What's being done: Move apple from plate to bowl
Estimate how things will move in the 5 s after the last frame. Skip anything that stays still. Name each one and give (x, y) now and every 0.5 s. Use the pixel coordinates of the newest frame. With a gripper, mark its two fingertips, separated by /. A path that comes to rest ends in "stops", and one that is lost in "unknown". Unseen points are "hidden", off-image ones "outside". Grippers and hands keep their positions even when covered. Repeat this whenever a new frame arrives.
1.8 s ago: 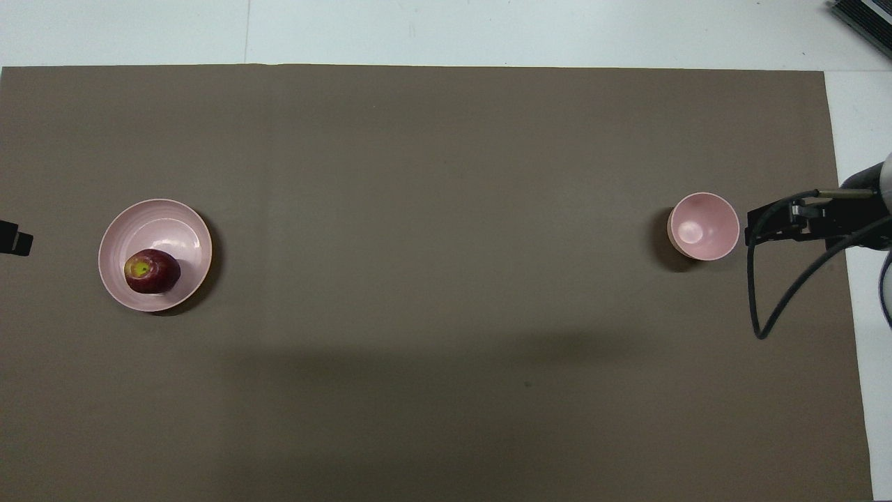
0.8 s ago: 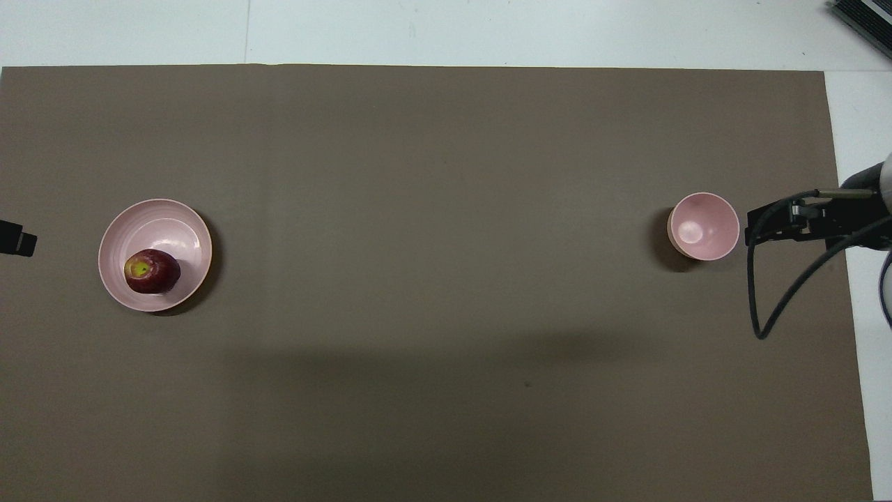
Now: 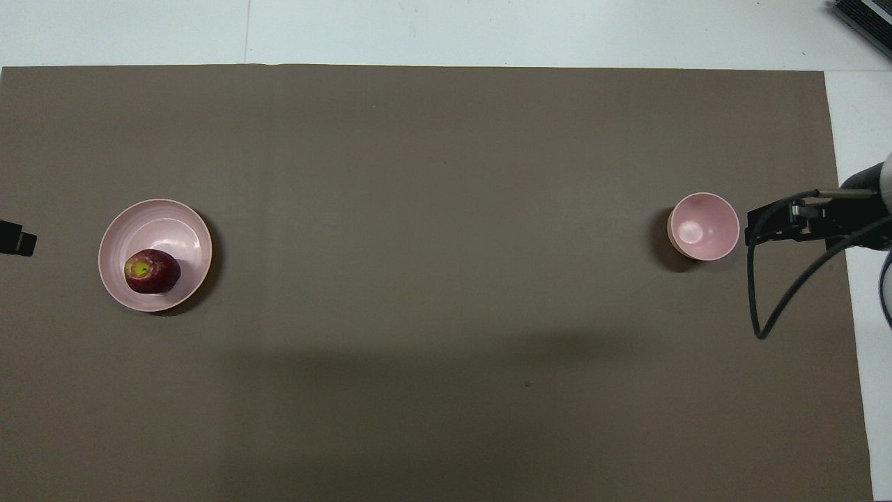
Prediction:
dark red apple: (152, 271) (152, 271) (152, 271) (152, 271) (152, 271) (150, 270) (148, 269) (146, 262) (171, 259) (245, 261) (314, 252)
robot's left gripper: (24, 244)/outside (24, 244)/outside (46, 244)/outside (119, 251)/(54, 242) (153, 272)/(98, 263) (171, 268)/(120, 261) (170, 268)/(124, 262) (167, 263)/(125, 257) (180, 259)/(136, 250) (261, 256)/(224, 256) (328, 240)/(299, 251)
robot's right gripper: (828, 242)/(752, 237) (828, 242)/(752, 237) (828, 242)/(752, 237) (828, 242)/(752, 237) (828, 242)/(752, 237) (848, 244)/(772, 236) (855, 246)/(779, 236) (780, 262)/(714, 239) (677, 275)/(627, 229) (590, 279)/(561, 221) (522, 269)/(511, 206)

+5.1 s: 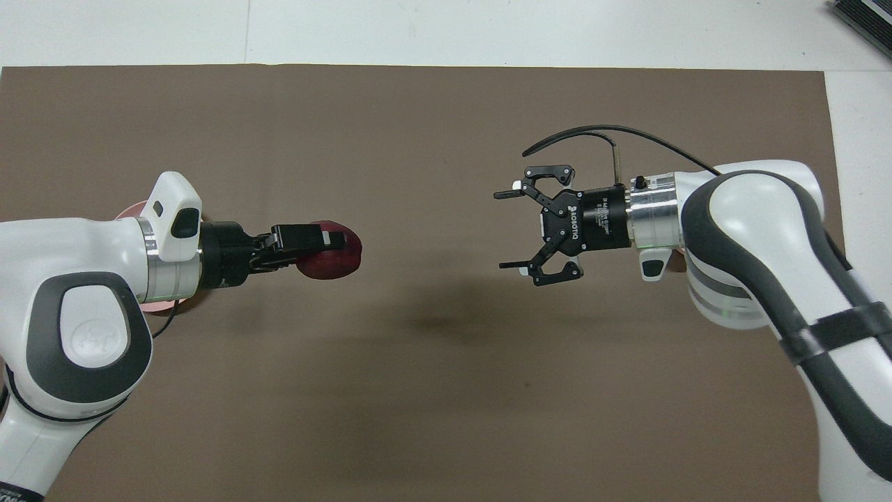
dark red apple: (328, 250) (384, 251) (392, 252) (393, 251) (392, 249) (393, 245) (407, 236) (459, 219) (523, 204) (557, 193) (629, 184)
robot's left gripper: (338, 237)/(312, 250) (395, 236)/(370, 251) (402, 237)/(377, 253) (404, 238)/(379, 254) (401, 230)/(377, 248) (402, 229)/(377, 247) (407, 230)/(377, 255) (388, 223)/(357, 247) (312, 241)/(268, 251) (201, 246)/(143, 244) (101, 227)/(26, 215)
robot's right gripper: (505, 263)/(499, 200) (435, 262)/(438, 201) (416, 280)/(415, 217) (406, 282)/(405, 217) (388, 275)/(387, 218) (388, 274)/(387, 217) (396, 267)/(394, 210) (457, 245)/(454, 192) (534, 223)/(522, 175) (602, 206)/(579, 165) (688, 190)/(654, 161)

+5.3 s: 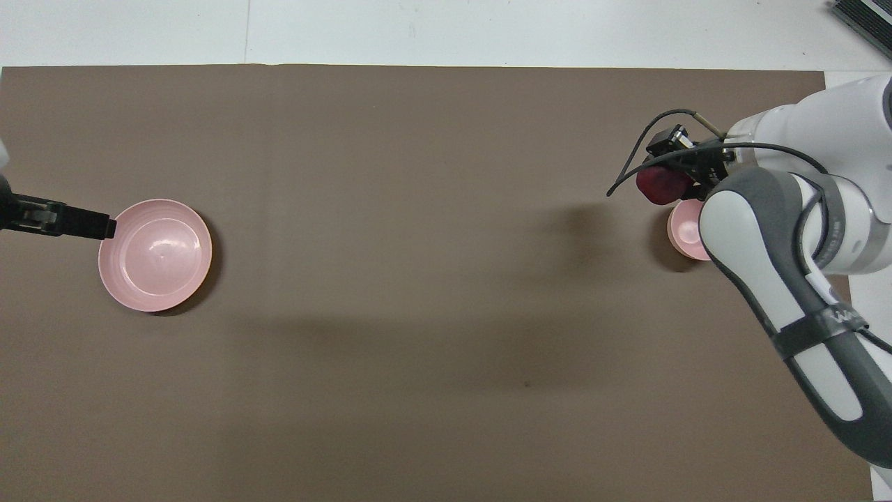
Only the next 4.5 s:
dark red apple: (665, 180) (706, 203) (704, 222) (700, 230) stops
robot's left gripper: (72, 222)/outside (53, 223)/outside (44, 236)/outside stops
robot's right gripper: (722, 187)/(685, 163) (730, 213)/(690, 196) (724, 225)/(685, 209) (736, 235)/(687, 216) (754, 225)/(699, 208) (785, 206)/(721, 200) (824, 234)/(751, 227) (840, 254)/(765, 246) (853, 251)/(775, 244) (851, 247)/(772, 242)

